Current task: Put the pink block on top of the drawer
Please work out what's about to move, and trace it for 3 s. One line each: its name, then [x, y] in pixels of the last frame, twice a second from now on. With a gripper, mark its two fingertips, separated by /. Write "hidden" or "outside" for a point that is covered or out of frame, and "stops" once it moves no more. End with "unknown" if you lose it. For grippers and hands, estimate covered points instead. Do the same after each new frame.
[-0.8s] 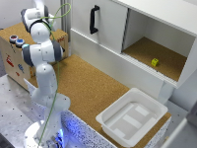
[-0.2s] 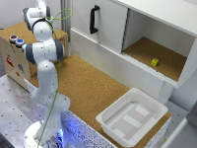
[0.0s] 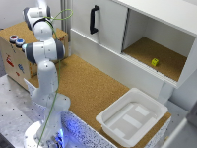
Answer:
gripper: [48, 33]/[45, 32] [48, 33]/[45, 32] [48, 33]/[45, 32] [48, 33]/[45, 32] [49, 33]/[46, 31] [50, 29]/[42, 25] [48, 21]/[37, 19]

